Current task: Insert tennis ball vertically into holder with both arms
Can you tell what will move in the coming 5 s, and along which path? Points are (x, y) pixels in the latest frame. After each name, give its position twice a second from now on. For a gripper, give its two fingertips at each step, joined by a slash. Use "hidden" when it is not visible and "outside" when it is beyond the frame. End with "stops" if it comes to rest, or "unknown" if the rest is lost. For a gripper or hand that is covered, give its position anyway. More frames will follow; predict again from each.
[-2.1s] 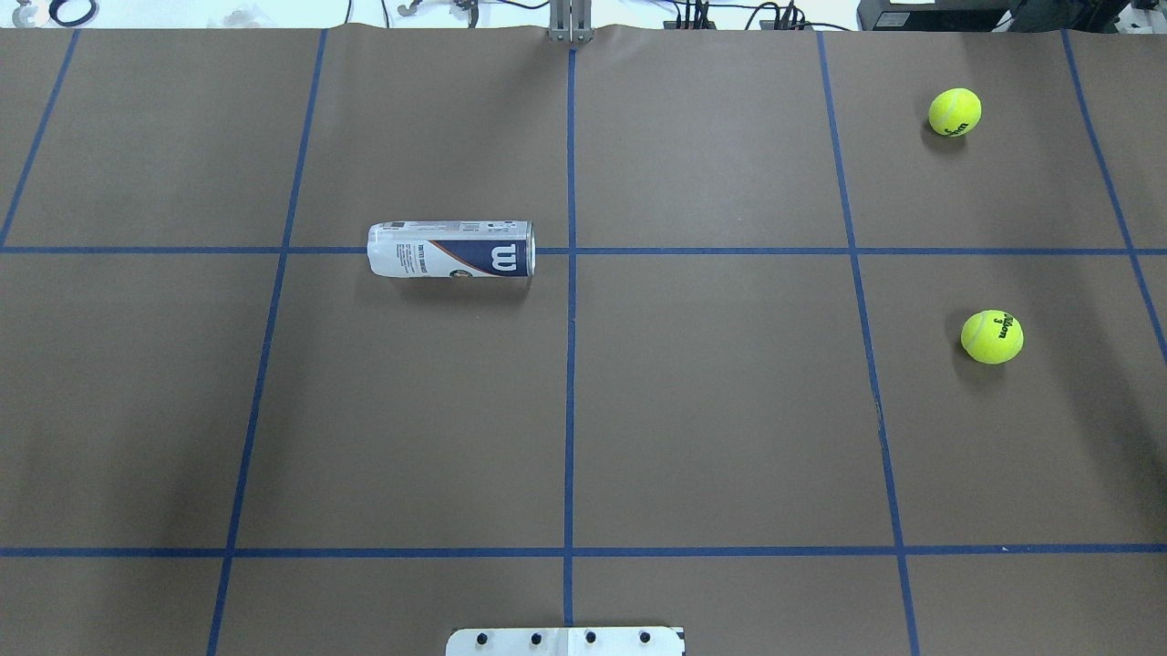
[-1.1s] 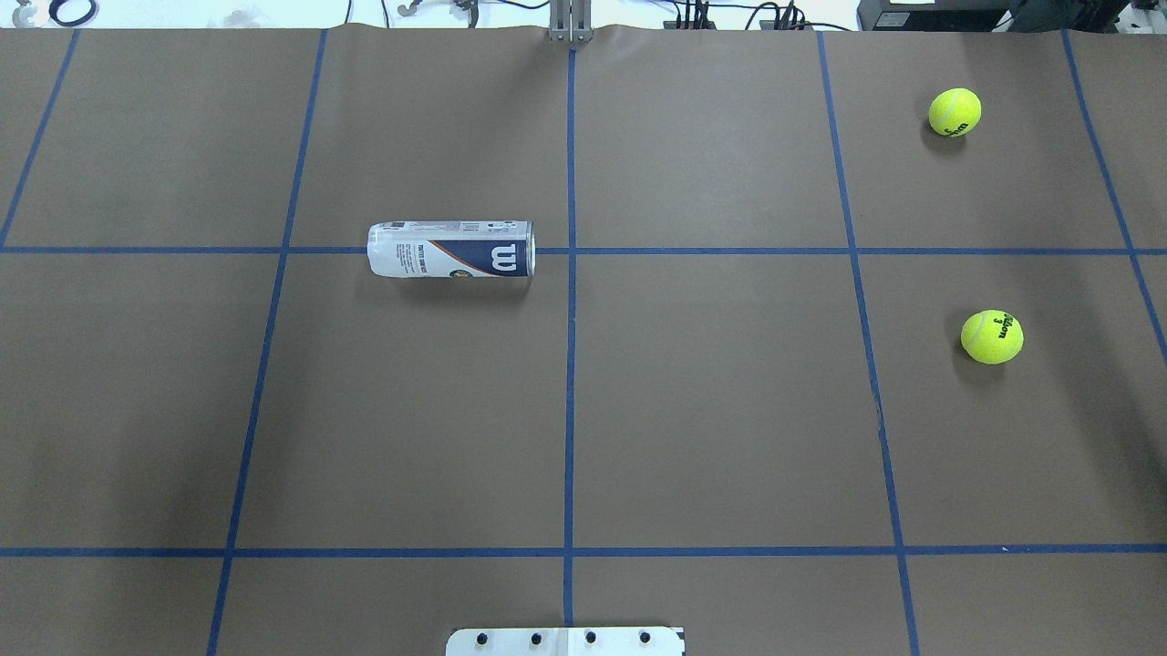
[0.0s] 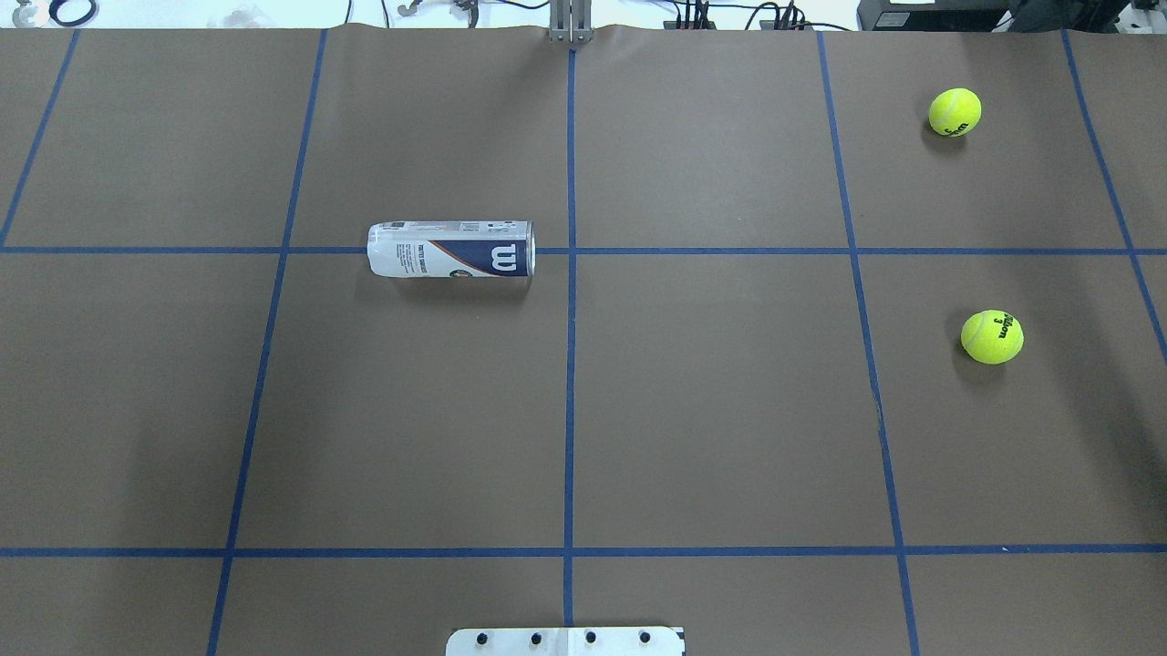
robot's left gripper: outside outside outside (42, 208)/(78, 244) (208, 197)/(240, 242) (347, 219)/(374, 273) (469, 210)/(492, 271) (514, 209)/(535, 274) (518, 215)/(526, 281) (515, 222)/(510, 289) (521, 217)/(515, 283)

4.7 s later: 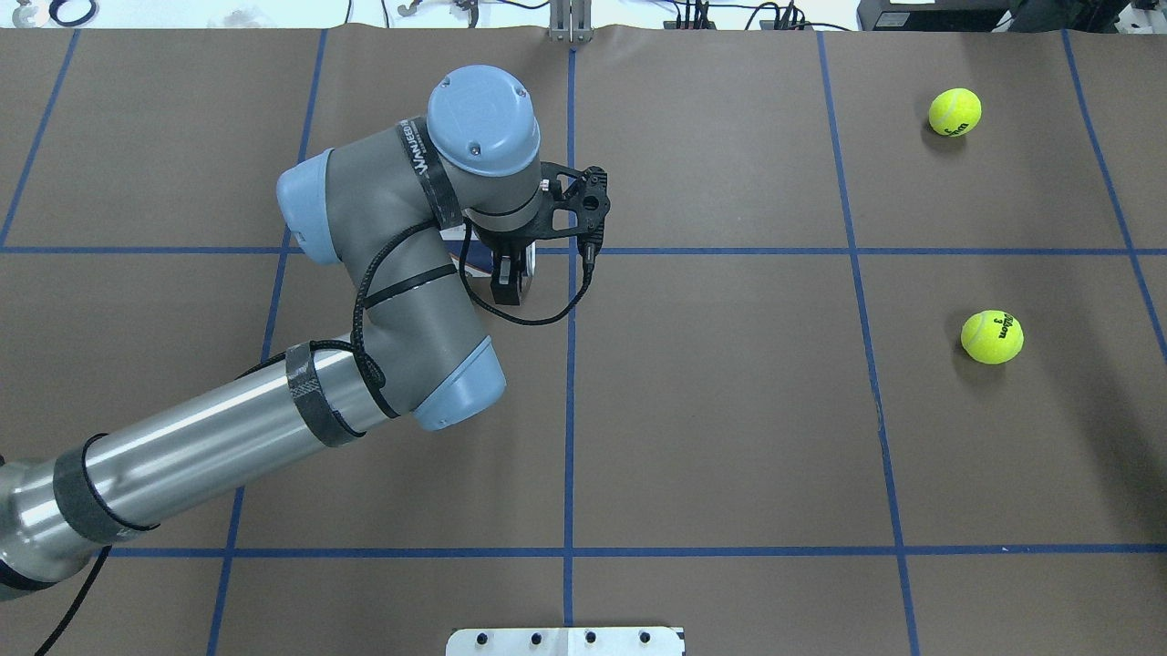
white and blue tennis ball can: (450, 250) (450, 250) (450, 250) (450, 250) (450, 250) (450, 249) (450, 247) (450, 245) (472, 219) (512, 171) (555, 160)
robot's left gripper: (518, 222)/(511, 289) (524, 211)/(518, 275) (528, 205)/(524, 268) (525, 209)/(522, 272) (527, 219)/(525, 282) (526, 211)/(524, 274) (524, 213)/(522, 275) (525, 216)/(523, 272) (542, 191)/(542, 245) (573, 112)/(583, 172) (589, 89)/(619, 148)

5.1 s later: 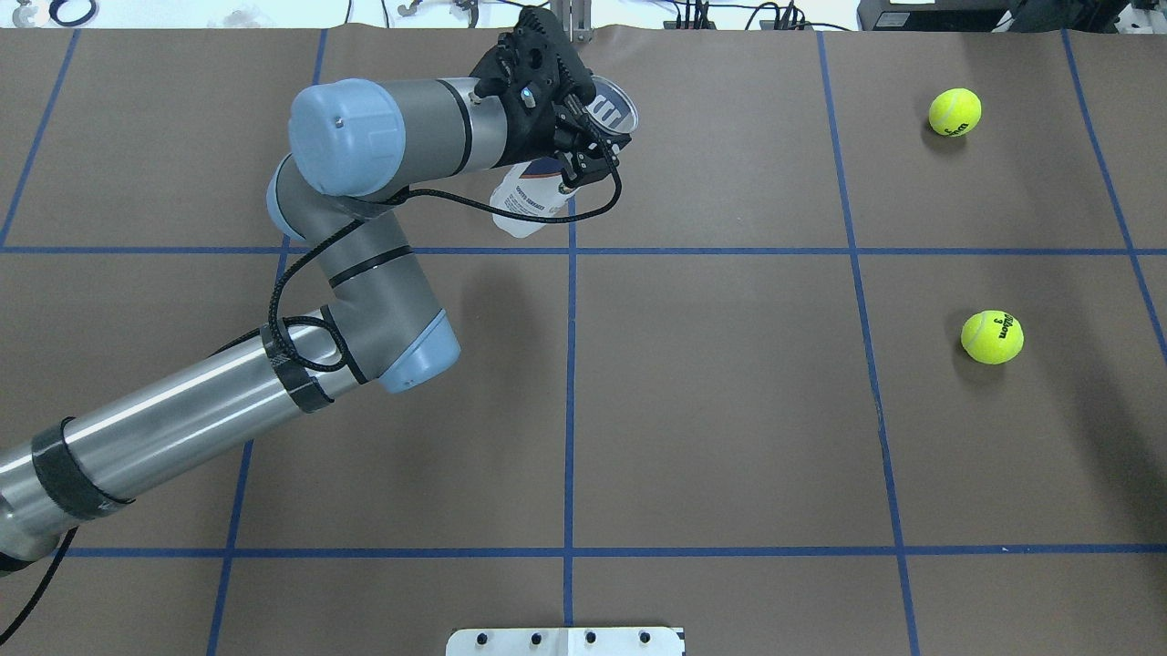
white and blue tennis ball can: (563, 159) (588, 175) (600, 191) (595, 209) (593, 226) (592, 243) (591, 251) stops
robot's left gripper: (588, 83)/(622, 140) (592, 104)/(635, 158) (587, 126)/(634, 176) (578, 149)/(625, 196) (571, 179)/(617, 225) (572, 192)/(618, 237) stops
robot's right gripper: outside outside (1146, 259)/outside (1093, 256)/(1157, 255) (1083, 260)/(1147, 258) (1056, 276)/(1118, 273) (1003, 298)/(1065, 293) (981, 330)/(1043, 322) (972, 340)/(1035, 331) (968, 342)/(1031, 333) (962, 340)/(1021, 331)

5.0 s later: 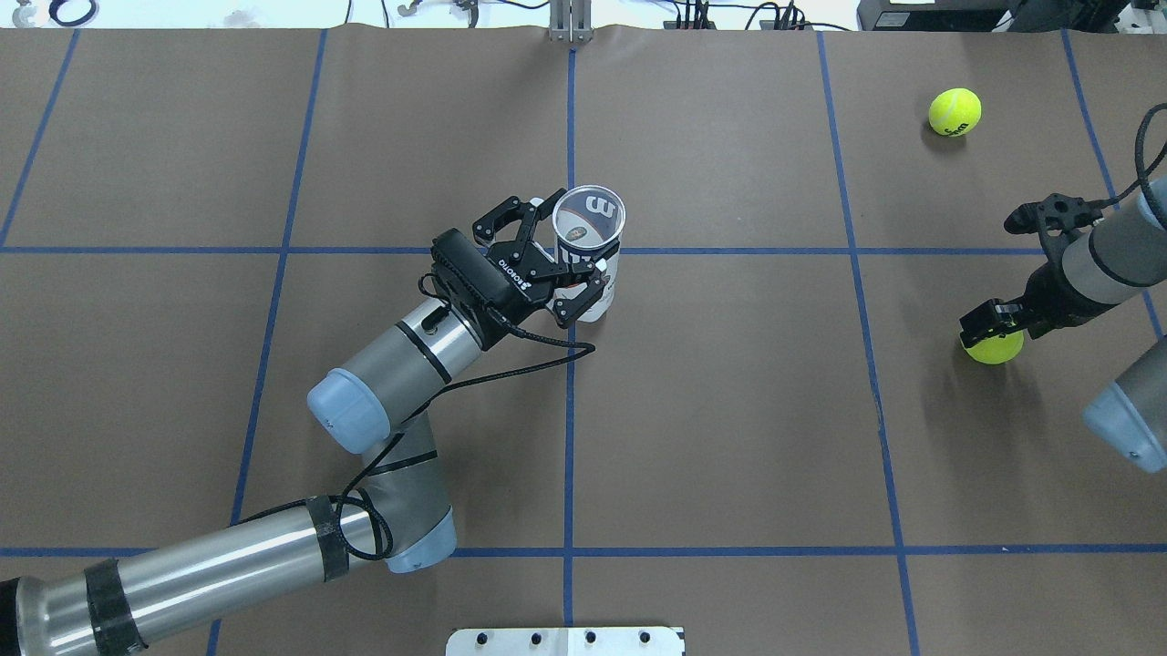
yellow tennis ball: (992, 337) (989, 337) (979, 332) (903, 279) (803, 248) (704, 219) (661, 220) (635, 216) (613, 211) (594, 214) (590, 252)
robot's right gripper: (963, 340)/(1022, 332) (964, 338)/(1011, 331) (960, 333)/(1004, 327) (885, 277)/(930, 280) (754, 215)/(803, 232) (678, 204)/(730, 227) (635, 204)/(688, 229) (597, 198)/(651, 223) (574, 189)/(628, 215) (567, 192)/(621, 218) (557, 189)/(620, 221)

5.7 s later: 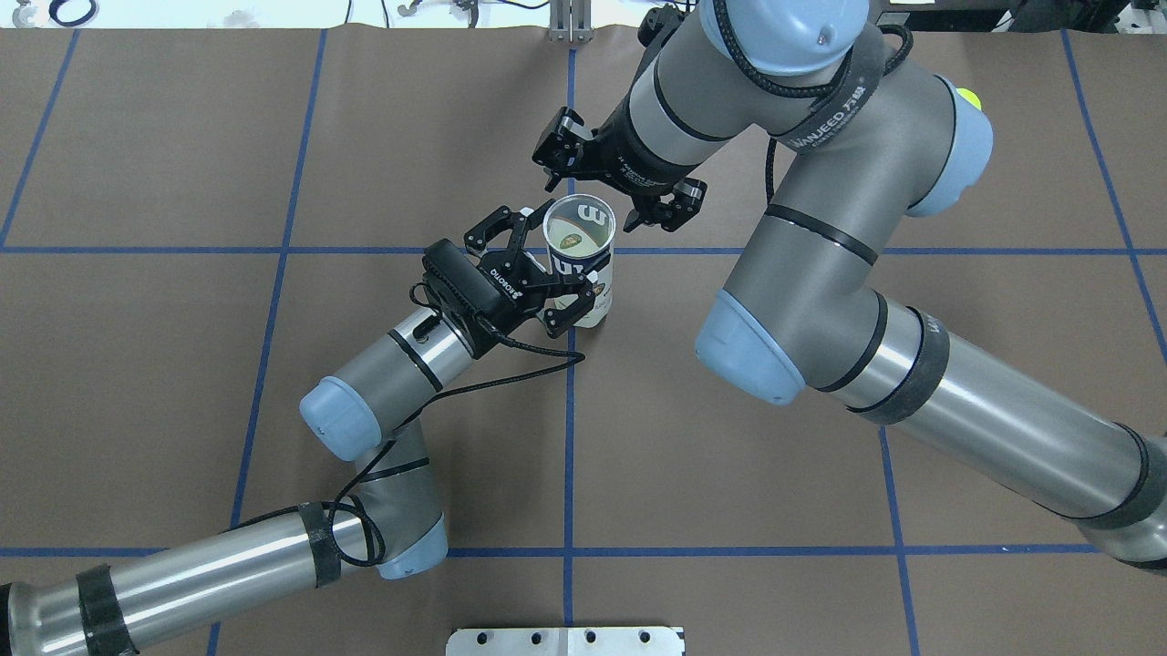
yellow tennis ball: (954, 113) (954, 113) (954, 113) (954, 113) (954, 113) (954, 113) (954, 113) (954, 113) (954, 113) (955, 109) (947, 89)
robot's left gripper: (558, 206)/(607, 253) (557, 206)/(607, 254) (555, 207)/(605, 255) (548, 211)/(597, 258) (543, 212)/(592, 259) (541, 212)/(590, 260) stops
robot's right gripper: (553, 188)/(624, 224) (578, 180)/(652, 218) (758, 137)/(829, 161) (904, 103)/(972, 111) (934, 92)/(998, 102) (926, 104)/(988, 112) (927, 111)/(989, 118) (928, 113)/(990, 119) (931, 117)/(991, 122) (936, 116)/(979, 119) (921, 90)/(964, 95)

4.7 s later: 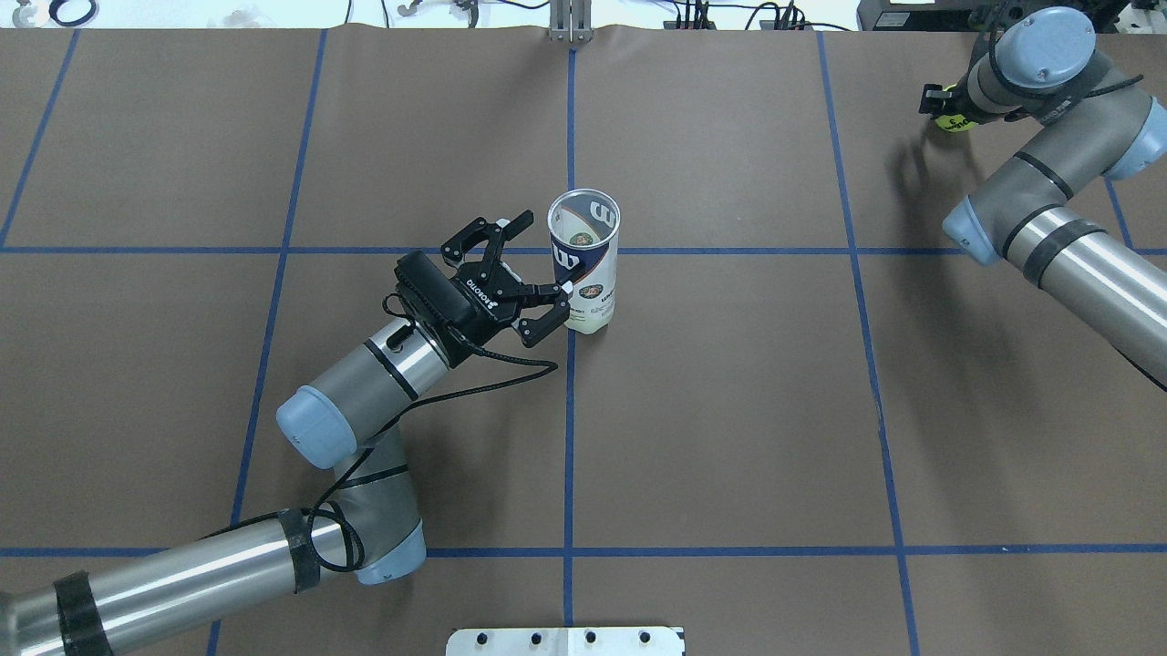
yellow tennis ball: (955, 108) (942, 78) (913, 70) (864, 96) (802, 134) (713, 180) (669, 204) (639, 225) (623, 232) (607, 233) (596, 230)
robot's left gripper: (534, 217)/(583, 264) (537, 219)/(585, 267) (551, 233)/(599, 281) (558, 232)/(607, 282) (558, 229)/(607, 280) stops
robot's right gripper: (933, 111)/(976, 115) (916, 79)/(960, 85) (889, 71)/(934, 83) (832, 92)/(881, 114) (745, 144)/(795, 175) (676, 171)/(727, 207) (636, 194)/(688, 229) (604, 216)/(657, 250) (589, 225)/(643, 259) (575, 221)/(628, 254) (566, 216)/(618, 249)

